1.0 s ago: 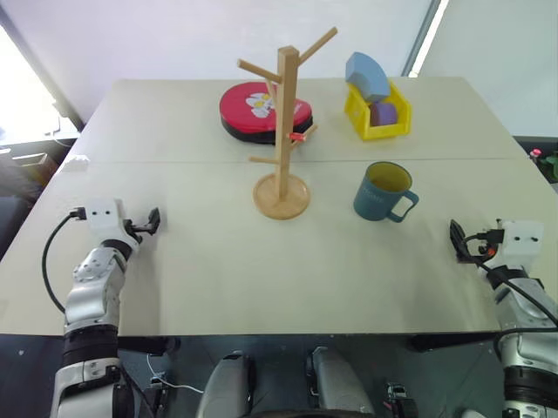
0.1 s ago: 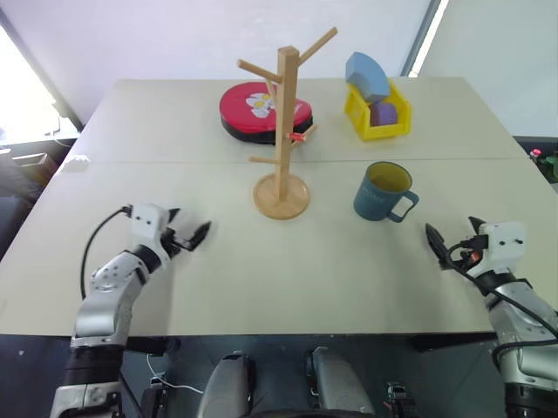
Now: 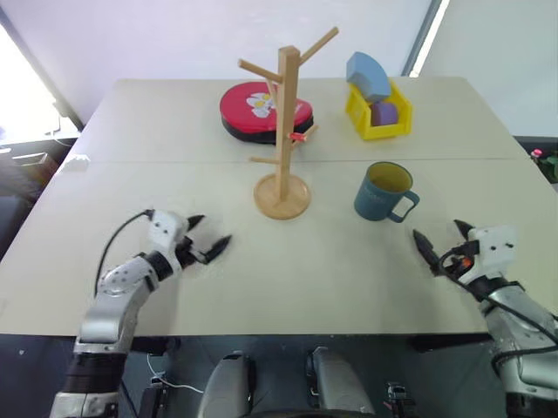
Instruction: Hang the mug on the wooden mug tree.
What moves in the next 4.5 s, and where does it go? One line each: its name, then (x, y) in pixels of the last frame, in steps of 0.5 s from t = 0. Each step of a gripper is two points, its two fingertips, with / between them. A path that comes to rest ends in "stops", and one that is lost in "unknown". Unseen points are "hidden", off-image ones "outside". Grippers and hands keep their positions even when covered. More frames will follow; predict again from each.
teal mug with yellow interior: (385, 191) (385, 191) (385, 191) (384, 192) (368, 199) (306, 204) (291, 179) (281, 165) (285, 167) (289, 169)
left gripper: (205, 215)/(232, 234) (241, 220)/(265, 248) (277, 226)/(298, 262) (297, 230)/(316, 272) (286, 232)/(305, 271) (247, 222)/(268, 252) (237, 202)/(259, 232) (224, 187)/(249, 215) (204, 189)/(231, 210) (183, 192)/(214, 205)
right gripper: (413, 229)/(453, 219) (408, 222)/(448, 217) (402, 215)/(442, 214) (398, 209)/(431, 210) (388, 202)/(394, 201) (331, 185)/(333, 180) (314, 156)/(317, 151) (314, 149)/(320, 142) (342, 169)/(356, 161) (369, 189)/(392, 180)

